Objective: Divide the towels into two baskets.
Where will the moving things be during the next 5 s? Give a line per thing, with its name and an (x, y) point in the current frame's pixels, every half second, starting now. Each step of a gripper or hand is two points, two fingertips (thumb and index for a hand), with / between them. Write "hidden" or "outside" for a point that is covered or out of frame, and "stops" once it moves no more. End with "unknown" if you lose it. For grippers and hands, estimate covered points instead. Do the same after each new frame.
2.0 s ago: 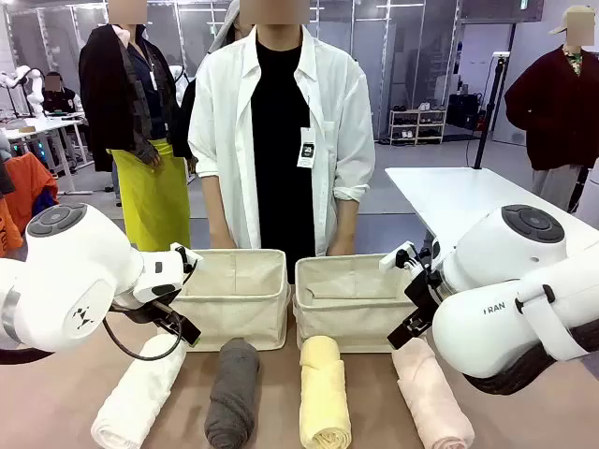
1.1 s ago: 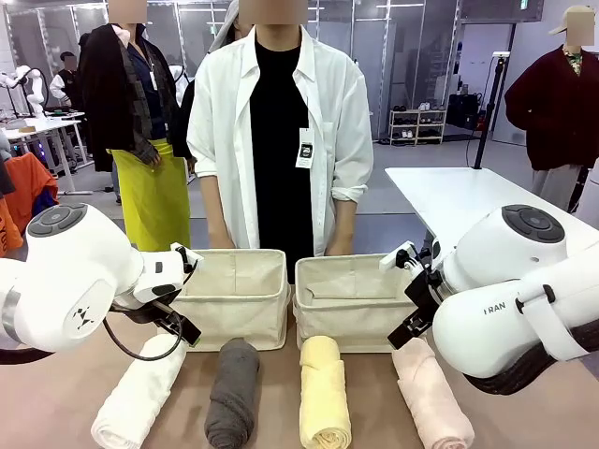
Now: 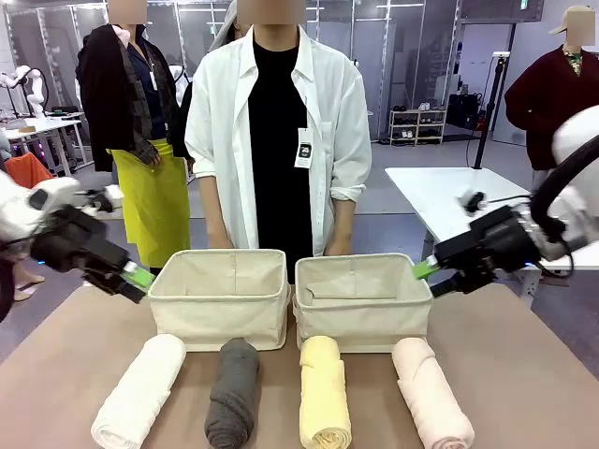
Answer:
hand on the left: (232, 262)/(225, 276) (232, 262)/(225, 276) (233, 262)/(226, 276) (241, 261)/(234, 276) (250, 261)/(243, 276) (253, 261)/(246, 276) (248, 259)/(241, 274) (229, 259)/(221, 274) stops
hand on the right: (325, 264)/(330, 279) (325, 264)/(330, 279) (327, 264)/(332, 279) (331, 247)/(334, 262) (336, 230)/(335, 245) (356, 236)/(370, 256) (351, 235)/(365, 257) (347, 234)/(363, 257) (343, 233)/(360, 256) stops
robot's left gripper: (155, 287)/(147, 298) (52, 287)/(62, 319) outside stops
robot's right gripper: (429, 294)/(411, 278) (507, 291)/(508, 255) outside outside outside outside outside (525, 297)/(507, 263) (473, 318)/(436, 300) (452, 352)/(410, 341) (442, 378)/(399, 372)

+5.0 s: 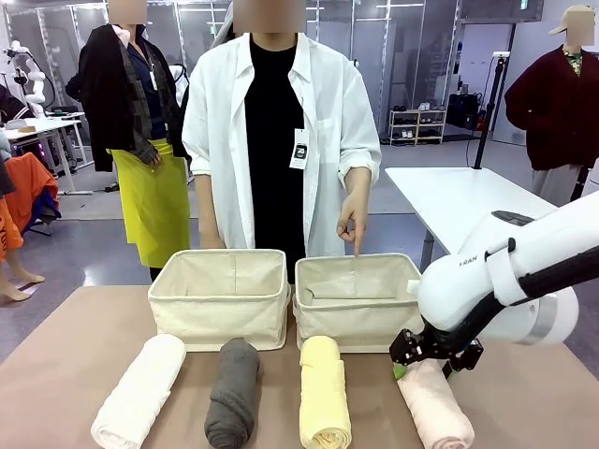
rolled pink towel: (431, 394) (431, 395) (435, 384) (449, 339) (418, 292) (417, 293) (393, 282) (368, 271) (355, 282) (348, 294) (347, 298)
hand on the left: (225, 261)/(218, 276) (228, 262)/(220, 276) (230, 262)/(222, 276) (229, 262)/(222, 276) (228, 262)/(221, 276) (228, 262)/(221, 276) (228, 262)/(220, 276) (228, 262)/(220, 276) (231, 262)/(223, 276) (236, 262)/(228, 276) (242, 262)/(234, 276)
hand on the right: (340, 234)/(357, 257) (343, 234)/(360, 257) (343, 234)/(361, 258) (343, 235)/(360, 258) (342, 235)/(359, 258) (340, 235)/(358, 258) (340, 235)/(358, 258) (341, 235)/(358, 258) (343, 239)/(358, 260) (346, 246)/(357, 265) (349, 258)/(357, 274)
robot's right gripper: (442, 378)/(399, 372) (432, 388)/(403, 387) (429, 386)/(408, 385) (435, 327)/(421, 333) (394, 285)/(390, 298) (394, 286)/(391, 299) (364, 258)/(364, 271) (351, 265)/(353, 276) (338, 272)/(341, 291) (337, 272)/(340, 298) (339, 267)/(342, 293)

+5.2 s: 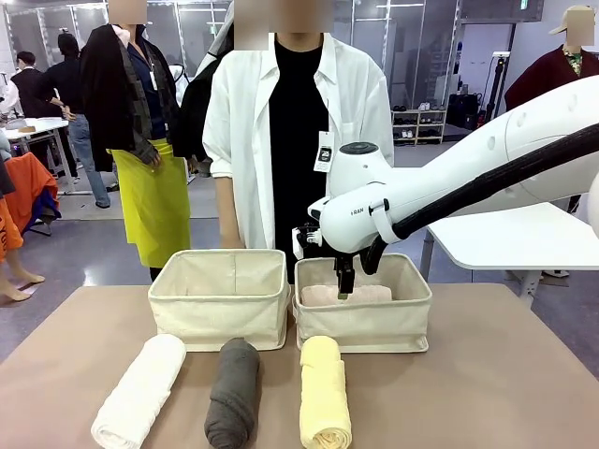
hand on the left: (244, 262)/(237, 276) (246, 262)/(239, 276) (244, 262)/(236, 276) (241, 262)/(234, 276) (241, 262)/(233, 276) (244, 261)/(237, 276) (245, 255)/(236, 271) (243, 245)/(231, 262) (240, 240)/(227, 258) (235, 238)/(221, 256) (229, 237)/(215, 257)
hand on the right: (350, 263)/(357, 278) (351, 263)/(358, 278) (346, 263)/(353, 278) (341, 263)/(348, 278) (340, 263)/(346, 278) (343, 263)/(350, 278) (352, 262)/(358, 278) (362, 261)/(368, 277) (366, 261)/(372, 277) (358, 261)/(363, 277) (347, 260)/(353, 277)
robot's left gripper: outside outside outside outside outside outside outside outside outside (49, 300)/(41, 326) (105, 353)/(79, 360)
robot's right gripper: (338, 269)/(341, 296) (338, 269)/(341, 296) (356, 257)/(357, 283) (405, 265)/(392, 281) (458, 307)/(459, 297) (558, 343)/(571, 315) (596, 356)/outside (591, 358)/outside stops

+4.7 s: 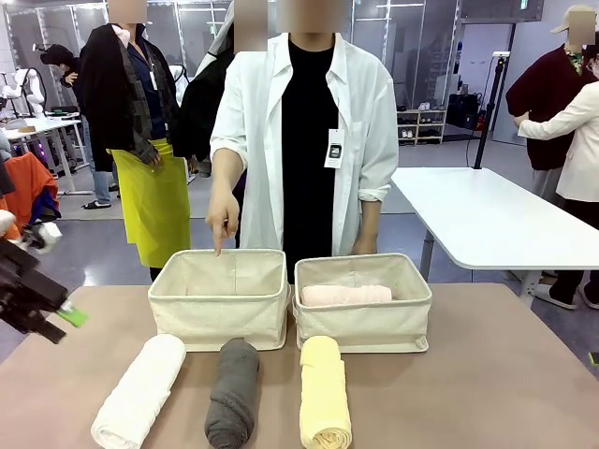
rolled white towel: (139, 392) (139, 392) (139, 392) (139, 392) (142, 392) (115, 371) (101, 322) (142, 296) (183, 269) (212, 259) (222, 274)
hand on the right: (352, 261)/(358, 277) (344, 260)/(350, 276) (336, 259)/(342, 276) (333, 259)/(340, 276) stops
robot's left gripper: (74, 318)/(58, 335) (121, 356)/(91, 363) (147, 367)/(115, 374) (162, 381)/(139, 386) (164, 386)/(148, 388) (142, 370)/(132, 366) (121, 329)/(122, 315) (124, 328)/(125, 314) (186, 264)/(189, 249) (227, 267)/(231, 255) (226, 281)/(236, 257)

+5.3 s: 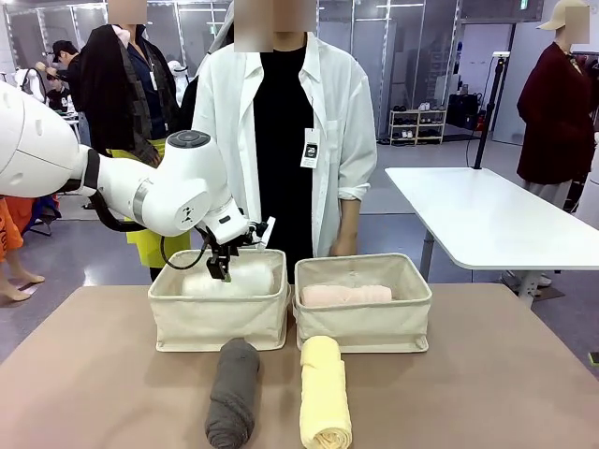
rolled white towel: (227, 283) (235, 293) stops
hand on the left: (226, 241)/(214, 261) (228, 250)/(219, 266) (231, 259)/(223, 273) (232, 262)/(224, 276) (232, 262)/(225, 276) (235, 262)/(227, 276) (240, 262)/(233, 276) (252, 261)/(244, 276) (253, 261)/(246, 276) (249, 260)/(241, 275) (235, 259)/(227, 274)
hand on the right: (331, 261)/(338, 277) (332, 261)/(338, 277) (329, 261)/(336, 277) (327, 261)/(333, 277) (328, 261)/(334, 277) (331, 261)/(338, 277) (334, 259)/(341, 273) (337, 254)/(345, 265) (350, 233)/(362, 253) (352, 244)/(368, 267) (342, 240)/(359, 264)
robot's left gripper: (227, 278)/(235, 255) (226, 277)/(236, 249) (228, 279)/(238, 250) (228, 274)/(237, 247) (152, 259)/(163, 246) (36, 304)/(50, 310) outside stops
robot's right gripper: (590, 357)/outside (590, 357)/outside (590, 357)/outside (591, 357)/outside (591, 357)/outside (591, 357)/outside (590, 357)/outside (590, 357)/outside (590, 357)/outside (563, 346)/(569, 315) (459, 335)/(439, 309)

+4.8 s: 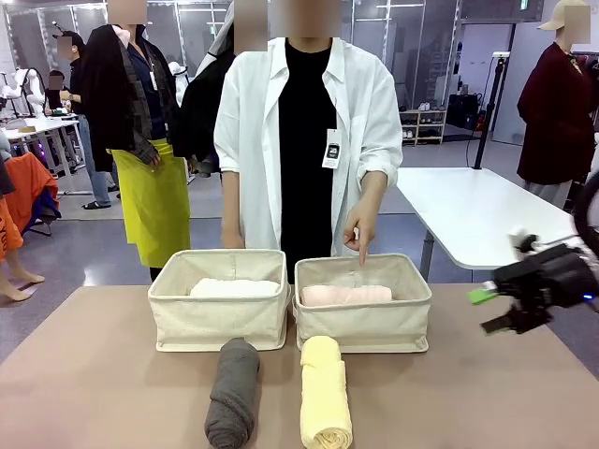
rolled yellow towel: (324, 394) (324, 394) (324, 394) (324, 394) (325, 394) (326, 390) (338, 367) (353, 322) (375, 306) (375, 299) (376, 271)
hand on the left: (244, 259)/(237, 274) (220, 258)/(212, 273) (214, 259)/(207, 274) (215, 259)/(208, 274) (220, 259)/(212, 274) (222, 259)/(215, 274) stops
hand on the right: (345, 241)/(361, 266) (338, 238)/(355, 262) (330, 236)/(348, 260) (327, 234)/(347, 259) (331, 236)/(349, 260) (334, 236)/(353, 260) stops
robot's right gripper: (492, 329)/(481, 299) (423, 344)/(393, 325) (384, 357)/(347, 341) (351, 370)/(312, 358) (334, 386)/(299, 382) (322, 388)/(306, 388) (330, 375)/(313, 378) (336, 311)/(327, 322) (349, 307)/(352, 320) (353, 299)/(356, 311) (359, 268)/(363, 278)

